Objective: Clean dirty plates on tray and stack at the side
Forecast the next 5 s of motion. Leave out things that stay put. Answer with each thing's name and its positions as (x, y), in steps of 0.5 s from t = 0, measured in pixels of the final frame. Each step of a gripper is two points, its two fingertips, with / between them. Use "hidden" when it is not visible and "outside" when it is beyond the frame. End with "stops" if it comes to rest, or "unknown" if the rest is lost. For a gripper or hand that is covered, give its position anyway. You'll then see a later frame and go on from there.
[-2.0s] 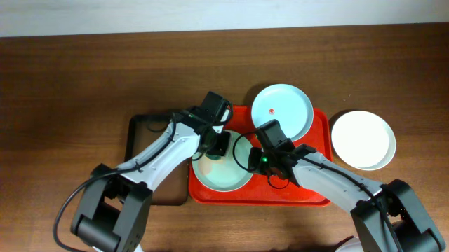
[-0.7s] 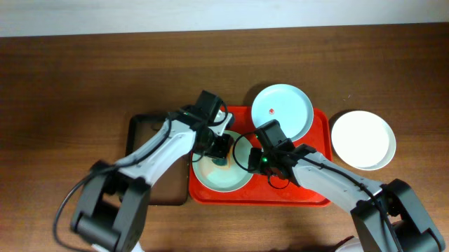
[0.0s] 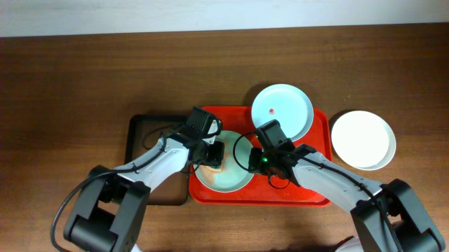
pale green plate: (224, 161) (223, 161) (223, 161) (223, 161) (223, 161) (223, 161) (211, 147) (196, 130) (181, 112) (177, 112) (164, 100)
green and yellow sponge: (213, 162) (171, 151) (156, 161) stops
robot's left gripper: (218, 157)/(218, 157) (183, 143)/(183, 143) (153, 161)/(156, 160) (131, 135)/(165, 130) (115, 131)/(152, 124) (94, 136)/(131, 124) stops
robot's right gripper: (254, 164)/(255, 164) (254, 164)/(254, 164) (254, 164)/(254, 164) (247, 163)/(262, 165) (254, 164)/(254, 164) (253, 163)/(254, 163) (257, 164)/(257, 164) (250, 137)/(250, 137) (212, 107)/(212, 107) (206, 104)/(207, 104) (188, 94)/(188, 94)

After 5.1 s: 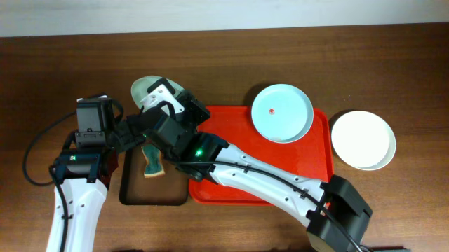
pale green plate: (161, 97) (166, 90) (167, 89) (182, 100) (354, 93) (361, 125) (363, 138) stops
light blue plate: (282, 113) (282, 113) (282, 113) (282, 113) (282, 113) (282, 113) (282, 113) (282, 113) (282, 113) (262, 125) (239, 158)
robot's right gripper: (186, 90)/(187, 90) (187, 83)/(187, 83) (188, 83)/(188, 83) (215, 96)/(215, 96) (382, 115)/(382, 115) (388, 161)/(388, 161) (333, 124)/(348, 132) (299, 95)/(318, 97) (305, 110)/(314, 111) (290, 129)/(290, 129) (268, 158)/(271, 158)

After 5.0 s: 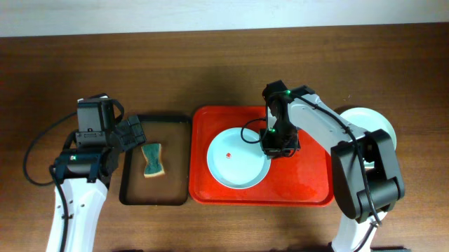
light blue plate: (239, 158) (239, 158) (239, 158) (239, 158) (241, 155) (243, 151) stops
robot's left gripper: (95, 138)/(133, 125) (95, 138)/(133, 125) (95, 138)/(133, 125) (95, 138)/(133, 126) (95, 138)/(133, 126) (95, 138)/(133, 126) (130, 142)/(158, 134) (150, 148)/(169, 144) (150, 161)/(162, 159) (149, 159)/(157, 157) (157, 155)/(157, 155)
robot's right gripper: (268, 158)/(271, 158) (254, 151)/(283, 151) (279, 144)/(280, 144) (266, 146)/(276, 146) (265, 147)/(275, 147) (271, 153)/(278, 155) (274, 154)/(275, 154) (274, 154)/(276, 154) (274, 154)/(276, 154) (274, 154)/(276, 154) (271, 156)/(279, 157)

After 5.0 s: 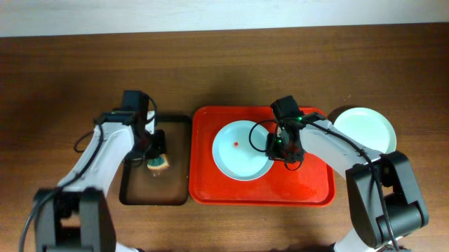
light blue plate: (243, 150) (239, 153) (234, 155) (230, 155) (226, 156) stops
green and yellow sponge: (157, 157) (166, 155) (181, 147) (205, 146) (216, 149) (215, 149) (215, 148) (214, 147) (219, 150) (224, 155) (213, 157)
robot's left gripper: (157, 155)/(157, 155) (167, 151)/(167, 151) (168, 144)/(168, 144) (218, 143)/(218, 143) (218, 146)/(218, 146) (215, 147)/(215, 147) (218, 143)/(218, 143) (217, 140)/(217, 140) (221, 138)/(221, 138) (228, 154)/(228, 154) (216, 156)/(216, 156)
robot's right gripper: (271, 156)/(279, 157) (265, 156)/(270, 157) (266, 157)/(266, 157) (261, 159)/(261, 159) (259, 155)/(260, 155) (255, 156)/(255, 156) stops

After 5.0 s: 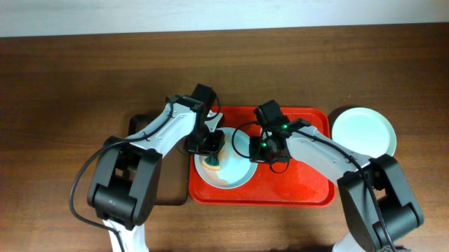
light blue plate: (226, 157) (226, 157) (226, 157) (226, 157) (226, 157) (214, 144) (198, 127) (163, 144) (145, 153) (150, 152) (150, 151)
green and yellow sponge: (213, 157) (224, 154) (178, 157) (166, 161) (166, 162) (166, 162) (166, 162) hidden hidden hidden hidden
robot's left gripper: (216, 156)/(216, 156) (228, 152)/(228, 152) (172, 143)/(172, 143) (152, 134)/(177, 133) (89, 132)/(122, 112) stops
robot's right gripper: (255, 157)/(256, 157) (255, 157)/(256, 157) (255, 157)/(256, 157) (252, 158)/(259, 159) (250, 158)/(261, 159) (257, 157)/(257, 157) (232, 124)/(232, 124) (196, 136)/(196, 136) (167, 144)/(167, 143) stops

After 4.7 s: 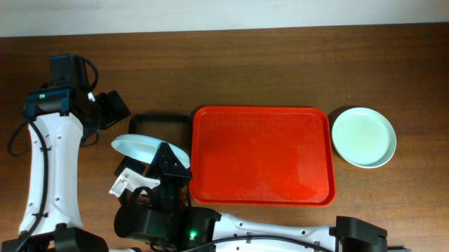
light blue plate: (151, 152) (149, 151) (258, 135) (366, 120) (363, 138) stops
robot's right gripper: (164, 144)/(164, 144) (167, 142)/(167, 142) (240, 122)/(240, 122) (396, 138)/(396, 138) (359, 138)/(376, 155) (219, 180)/(219, 180) (256, 135)/(287, 129) (272, 126)/(304, 125) (341, 153)/(386, 143) (329, 147)/(367, 139) (304, 155)/(341, 151)

